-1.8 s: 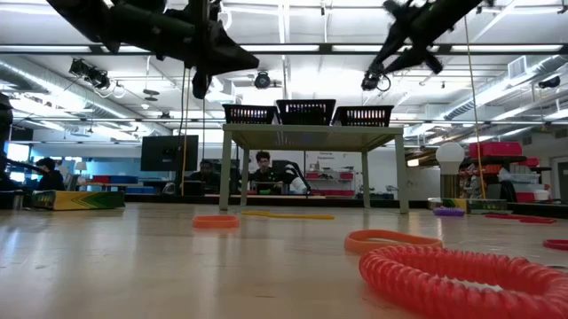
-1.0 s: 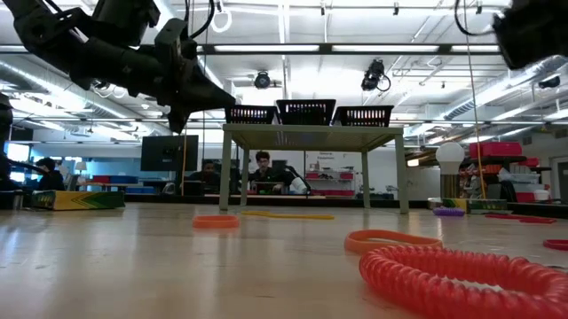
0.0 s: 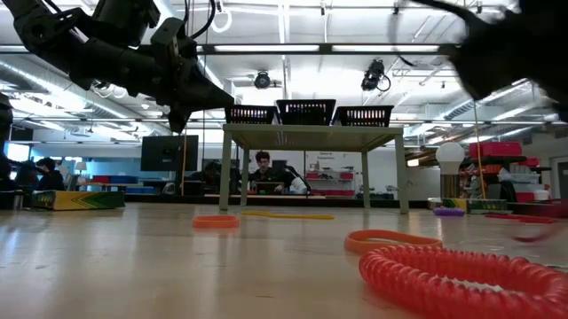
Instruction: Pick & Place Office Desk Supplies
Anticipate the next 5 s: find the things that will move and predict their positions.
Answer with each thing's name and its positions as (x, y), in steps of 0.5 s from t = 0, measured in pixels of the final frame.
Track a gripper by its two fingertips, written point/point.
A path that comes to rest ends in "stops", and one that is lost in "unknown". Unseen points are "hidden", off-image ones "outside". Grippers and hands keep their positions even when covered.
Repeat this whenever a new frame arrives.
red rubber band: (543, 222) (311, 99) (280, 79) (259, 65) (260, 64) (258, 58) (250, 54) hidden hidden (251, 100) hidden
robot's left gripper: (233, 102)/(233, 101) (232, 87)/(231, 81) (243, 74)/(244, 41) (250, 64)/(249, 37) (250, 43)/(250, 43) (250, 52)/(249, 32) (251, 51)/(246, 15) (245, 12)/(245, 11) (253, 47)/(253, 47) (255, 98)/(256, 97) (240, 86)/(247, 79)
robot's right gripper: outside (329, 80)/(329, 80) (281, 63)/(281, 63) (266, 52)/(266, 52) (263, 51)/(264, 52) (260, 48)/(260, 48) (254, 42)/(254, 42) (251, 37)/(252, 38) (248, 36)/(256, 43) (251, 37)/(251, 37) (251, 38)/(251, 39)

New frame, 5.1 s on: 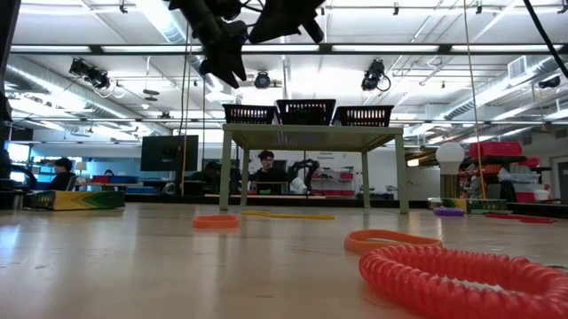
yellow and green crayon box: (467, 206) (467, 206) (467, 206) (467, 206) (467, 206) (466, 206) (461, 202) (455, 163) (438, 114) (390, 98) (342, 82)
robot's left gripper: (237, 87)/(244, 79) (231, 85)/(236, 78) (198, 73)/(198, 73) (190, 90)/(191, 89) (191, 92)/(191, 91) (191, 92)/(191, 91) (190, 90)/(191, 90) (188, 85)/(188, 84) (187, 84)/(188, 83) (212, 51)/(214, 43) (212, 55)/(215, 44)
robot's right gripper: (251, 40)/(252, 40) (279, 42)/(279, 42) (350, 55)/(350, 55) (437, 136)/(437, 136) (477, 181)/(488, 187) (484, 202)/(495, 211) (485, 200)/(485, 200) (474, 161)/(474, 161) (466, 80)/(466, 80) (381, 43)/(381, 43) (324, 55)/(324, 55)

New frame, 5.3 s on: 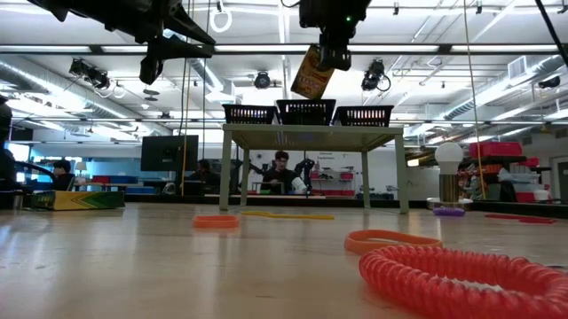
yellow and green crayon box: (313, 73) (299, 54) (285, 36) (275, 24) (271, 22) (263, 23) (268, 17) (271, 13) (280, 20) (311, 60) (314, 90)
robot's left gripper: (212, 55)/(215, 44) (214, 39)/(217, 29) (237, 8)/(242, 0) (246, 34)/(257, 26) (248, 29)/(252, 27) (233, 29)/(236, 33) (243, 13)/(245, 19) (247, 9)/(249, 17) (248, 8)/(253, 14) (232, 17)/(236, 9) (225, 18)/(228, 10)
robot's right gripper: (321, 56)/(321, 56) (308, 23)/(308, 23) (298, 8)/(298, 8) (293, 3)/(293, 3) outside outside outside outside/(280, 1) outside/(289, 8) (316, 49)/(320, 57) (316, 72)/(322, 82)

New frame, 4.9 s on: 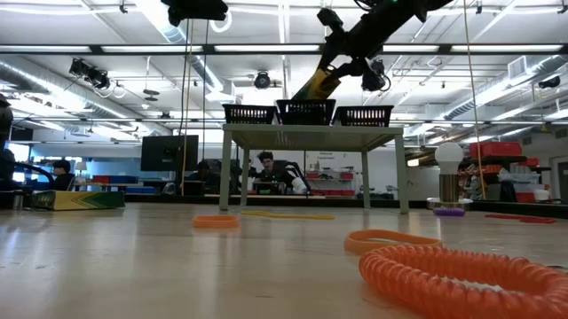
robot's left gripper: (225, 19)/(227, 11) (226, 18)/(228, 11) (226, 18)/(228, 11) (231, 28)/(234, 20) (275, 77)/(275, 76) (285, 99)/(285, 99) (285, 99)/(285, 99) (288, 100)/(288, 100) (285, 97)/(286, 97) (269, 51)/(269, 51) (251, 52)/(251, 52)
robot's right gripper: (316, 73)/(322, 82) (310, 70)/(324, 90) (311, 57)/(331, 80) (351, 63)/(362, 71) (349, 94)/(350, 94) (336, 92)/(336, 92) (329, 83)/(329, 83) (336, 95)/(337, 95) (328, 83)/(328, 84) (332, 93)/(333, 93) (343, 89)/(343, 89)

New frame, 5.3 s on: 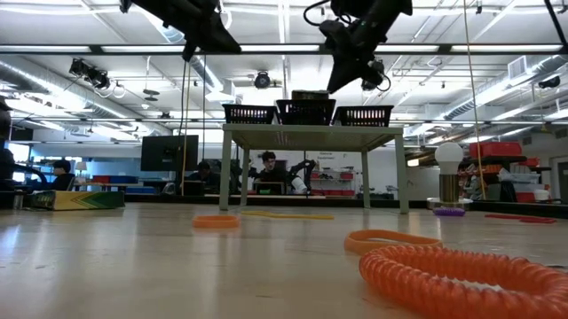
red rubber band: (520, 218) (520, 218) (520, 218) (520, 218) (521, 216) (507, 207) (493, 199) (452, 195) (371, 200) (329, 207) (297, 215)
robot's left gripper: (240, 51)/(241, 51) (245, 39)/(245, 39) (245, 51)/(246, 51) (245, 57)/(245, 56) (244, 59)/(245, 59) (248, 70)/(248, 69) (255, 99)/(255, 98) (249, 111)/(250, 111) (250, 132)/(251, 132) (237, 141)/(238, 140) (236, 135)/(238, 130)
robot's right gripper: (329, 92)/(329, 92) (355, 66)/(355, 66) (444, 121)/(444, 121) (490, 195)/(506, 199) (516, 219)/(546, 220) (517, 219)/(518, 220) (499, 213)/(500, 213) (444, 163)/(444, 163) (352, 178)/(352, 178) (274, 183)/(275, 183) (339, 133)/(337, 137)

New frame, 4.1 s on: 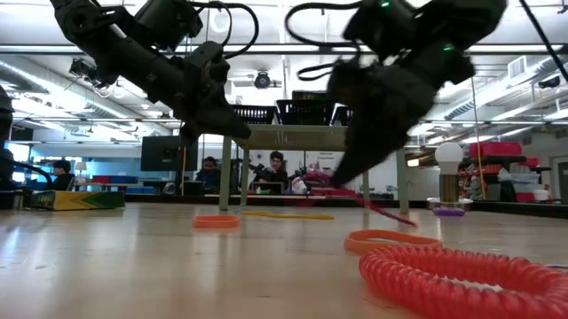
red rubber band: (355, 201) (323, 209) (291, 217) (278, 220) (277, 217) (265, 170) (245, 97) (240, 50) (252, 66) (251, 97) (247, 96)
robot's left gripper: (248, 134)/(249, 134) (233, 145)/(233, 142) (240, 136)/(241, 133) (258, 184)/(264, 176) (249, 220)/(262, 219) (222, 216)/(222, 216) (225, 130)/(225, 130) (237, 45)/(237, 45) (246, 65)/(246, 65) (257, 110)/(257, 110) (255, 102)/(255, 101)
robot's right gripper: (337, 185)/(337, 185) (268, 178)/(270, 180) (366, 141)/(365, 142) (430, 132)/(430, 133) (435, 133)/(435, 134) (424, 130)/(424, 130) (417, 125)/(417, 125) (414, 123)/(414, 123) stops

